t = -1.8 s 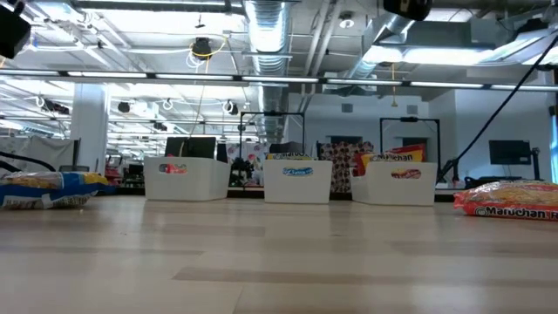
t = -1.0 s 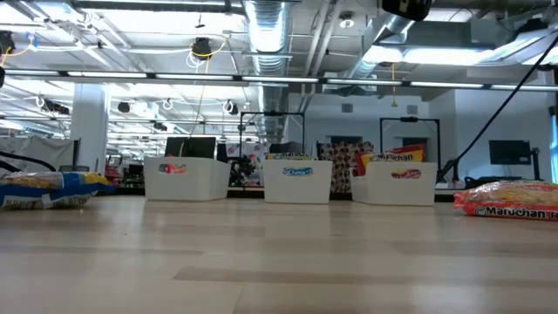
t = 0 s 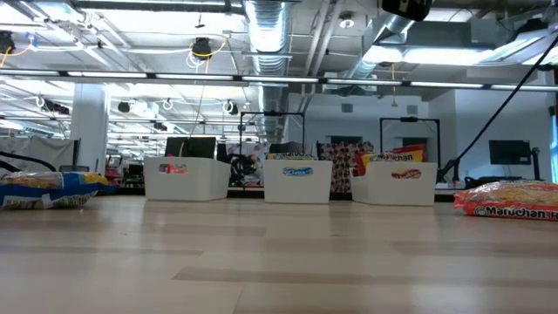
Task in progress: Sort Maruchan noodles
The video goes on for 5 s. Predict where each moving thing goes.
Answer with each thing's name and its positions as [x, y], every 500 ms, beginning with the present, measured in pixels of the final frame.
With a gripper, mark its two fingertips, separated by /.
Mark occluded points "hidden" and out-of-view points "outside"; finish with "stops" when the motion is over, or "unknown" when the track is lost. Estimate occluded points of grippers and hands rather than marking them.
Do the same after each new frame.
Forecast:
orange Maruchan ramen packet: hidden hidden [4, 166] [17, 161] [37, 163] [56, 162] [65, 161] [69, 159] [72, 151] [86, 143] [143, 125]
robot's left gripper: outside outside outside outside [24, 131]/[24, 131] [62, 119]/[62, 119] [74, 114]/[74, 114] [87, 111]/[87, 111] [96, 108]/[96, 108] [106, 106]/[107, 103] [148, 87]/[152, 73]
robot's right gripper: outside outside outside outside/[218, 15] [156, 39]/[169, 74] [127, 68]/[143, 100] [121, 92]/[138, 124] [124, 105]/[142, 135] [136, 126]/[144, 139] [143, 124]/[144, 126] [196, 97]/[197, 99]

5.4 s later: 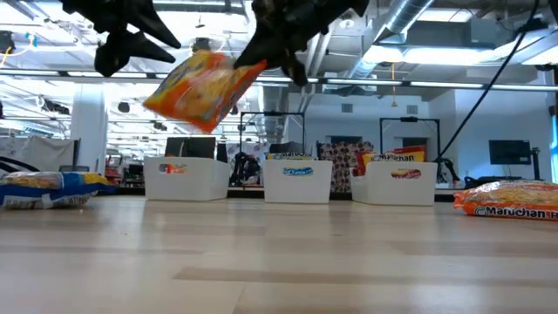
orange Maruchan ramen packet: [203, 90] [248, 47] [253, 31] [258, 14] [258, 6] [252, 7] [252, 12] [250, 35] [227, 73] [203, 109] [193, 141]
robot's left gripper: [176, 57]/[180, 46] [191, 38]/[195, 28] [202, 24]/[205, 8] [224, 26]/[226, 9] [230, 12]/outside [229, 8]/outside [229, 1]/outside [228, 19]/[228, 19] [205, 66]/[205, 66] [196, 93]/[196, 93] [186, 119]/[186, 119]
robot's right gripper: [237, 69]/[237, 70] [273, 34]/[274, 35] [284, 16]/[285, 18] [282, 7]/[283, 8] [280, 7]/[280, 8] outside/[277, 1] outside/[277, 4] outside/[290, 4] outside outside outside

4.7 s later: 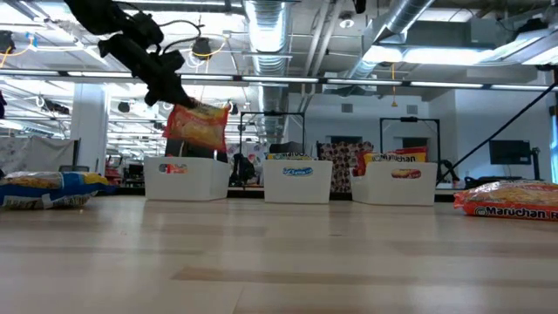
orange Maruchan ramen packet: [197, 126] [191, 151] [194, 166] [192, 169] [189, 172] stops
robot's left gripper: [192, 106]/[192, 106] [190, 129]/[190, 129] [198, 149]/[198, 149] [191, 157]/[195, 154] [196, 148]/[202, 143] [214, 109]/[218, 100] [224, 34]/[224, 19] [193, 25]/[192, 5] [186, 33]/[183, 8] [172, 27]/outside [167, 28]/[157, 1]
robot's right gripper: outside outside outside outside outside outside outside outside outside/[489, 16] outside outside

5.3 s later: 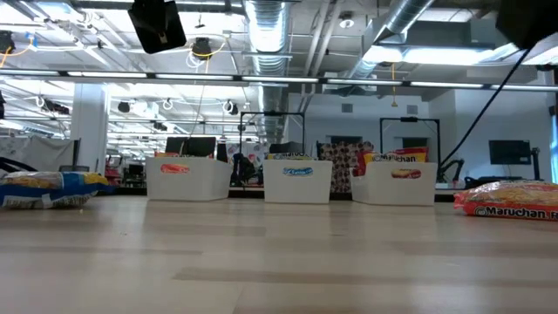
blue Maruchan ramen packet: hidden hidden hidden hidden [484, 100] [356, 103] [302, 100] [289, 115] [291, 142] [296, 159] [298, 166]
robot's left gripper: [163, 27]/outside [167, 31]/[158, 4] [168, 33]/[159, 6] [167, 33]/[157, 7] [174, 41]/[167, 17] [189, 57]/[186, 38] [199, 77]/[202, 62] [199, 83]/[204, 70] stops
robot's right gripper: outside outside outside outside [485, 80]/[485, 80] [333, 83]/[333, 83] [297, 87]/[297, 87] [285, 92]/[285, 92] [285, 129]/[285, 129] [293, 148]/[293, 147] [298, 151]/[297, 148]

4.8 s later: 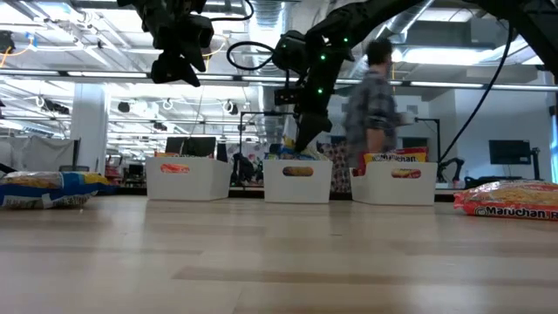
robot's left gripper: [199, 84]/[204, 71] [199, 84]/[204, 71] [197, 84]/[202, 72] [157, 84]/[161, 69] [132, 65]/[131, 45] [69, 24]/outside outside outside outside stops
robot's right gripper: [297, 151]/[297, 149] [291, 138]/[291, 134] [309, 119]/[309, 117] [334, 63]/[337, 68] outside outside outside outside outside outside outside

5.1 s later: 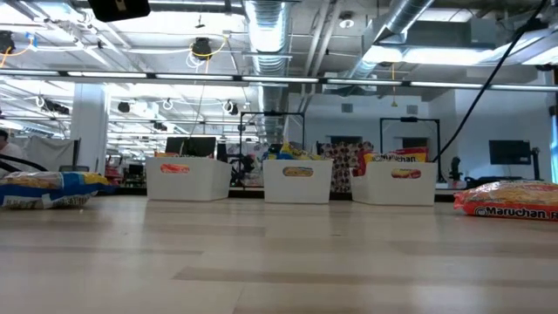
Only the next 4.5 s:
orange ramen packet with white back label: hidden hidden hidden hidden [486, 135] [356, 89] [294, 69] [273, 63] [270, 60] [267, 57]
robot's left gripper: outside outside outside [155, 25]/outside [200, 73]/[206, 52] [240, 69]/[252, 50] [242, 74]/[255, 57] [245, 74]/[259, 57] [247, 70]/[260, 52] [246, 67]/[258, 48]
robot's right gripper: outside outside outside outside [520, 107]/[523, 109] [353, 72]/[355, 72] [301, 65]/[302, 65] [277, 55]/[278, 55] [272, 48]/[273, 48] [275, 49]/[276, 48]

